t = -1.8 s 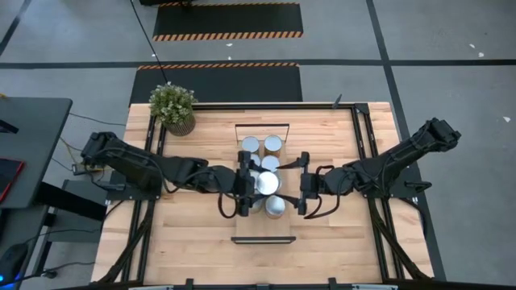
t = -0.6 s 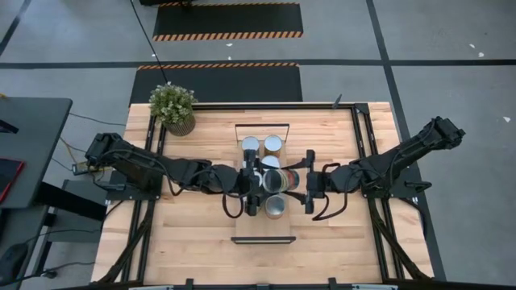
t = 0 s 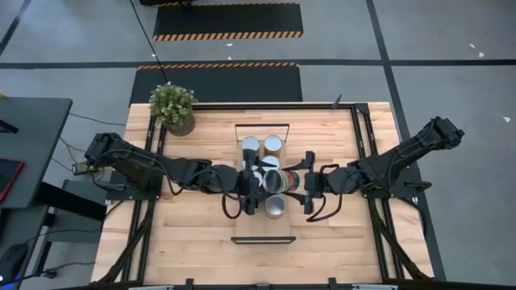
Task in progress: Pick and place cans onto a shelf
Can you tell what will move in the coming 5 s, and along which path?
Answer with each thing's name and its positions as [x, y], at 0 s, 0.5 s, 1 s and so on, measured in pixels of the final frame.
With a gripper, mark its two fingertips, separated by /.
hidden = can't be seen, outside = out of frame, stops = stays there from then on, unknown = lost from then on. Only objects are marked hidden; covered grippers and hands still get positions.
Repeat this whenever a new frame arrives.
can with colorful label: [281, 181] [289, 185] [296, 189] [295, 190] [294, 191] [298, 187] [293, 195] [290, 207] [290, 204] [287, 211] [285, 211]
silver-topped can: [275, 207] [275, 207] [275, 207] [275, 207] [275, 207] [275, 207] [275, 207] [268, 211] [268, 211] [263, 214] [262, 215]
robot's left gripper: [276, 166]/[276, 192] [273, 165]/[273, 192] [270, 163]/[271, 190] [273, 162]/[273, 189] [270, 164]/[271, 191] [265, 172]/[265, 198] [264, 175]/[263, 201] [263, 173]/[263, 199] [263, 172]/[263, 198] [258, 175]/[257, 200] [255, 178]/[254, 203]
robot's right gripper: [281, 192]/[282, 171] [291, 204]/[290, 182] [296, 197]/[299, 175] [284, 199]/[286, 178] [290, 199]/[292, 178] [293, 195]/[297, 176] [289, 204]/[292, 185] [286, 217]/[287, 198] [286, 212]/[288, 193] [284, 222]/[285, 202] [281, 218]/[283, 199]

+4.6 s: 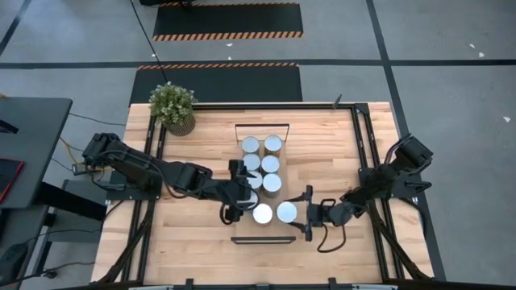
can with colorful label: [286, 213] [285, 211] [284, 208] [282, 206] [282, 206] [281, 206] [281, 205] [278, 203] stops
robot's left gripper: [256, 177]/[255, 202] [255, 178]/[254, 203] [255, 178]/[254, 203] [255, 178]/[254, 203] [255, 177]/[254, 202] [247, 178]/[246, 202] [239, 185]/[239, 208] [245, 181]/[245, 205] [237, 189]/[236, 213] [223, 178]/[224, 201] [211, 164]/[213, 187]
robot's right gripper: [283, 220]/[284, 200] [280, 217]/[282, 199] [280, 221]/[281, 199] [279, 218]/[281, 195] [279, 214]/[282, 191] [293, 214]/[295, 191] [287, 210]/[291, 189] [284, 209]/[288, 187] [295, 202]/[299, 180] [306, 192]/[308, 171] [313, 180]/[314, 160]

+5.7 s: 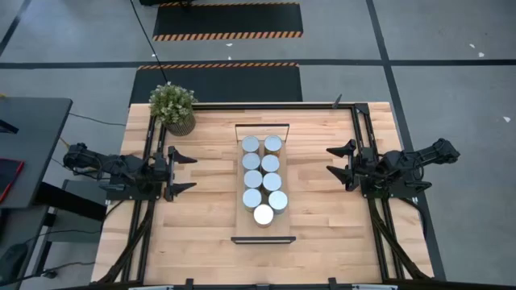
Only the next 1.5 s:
robot's left gripper: [198, 162]/[197, 183] [200, 176]/[193, 198] stops

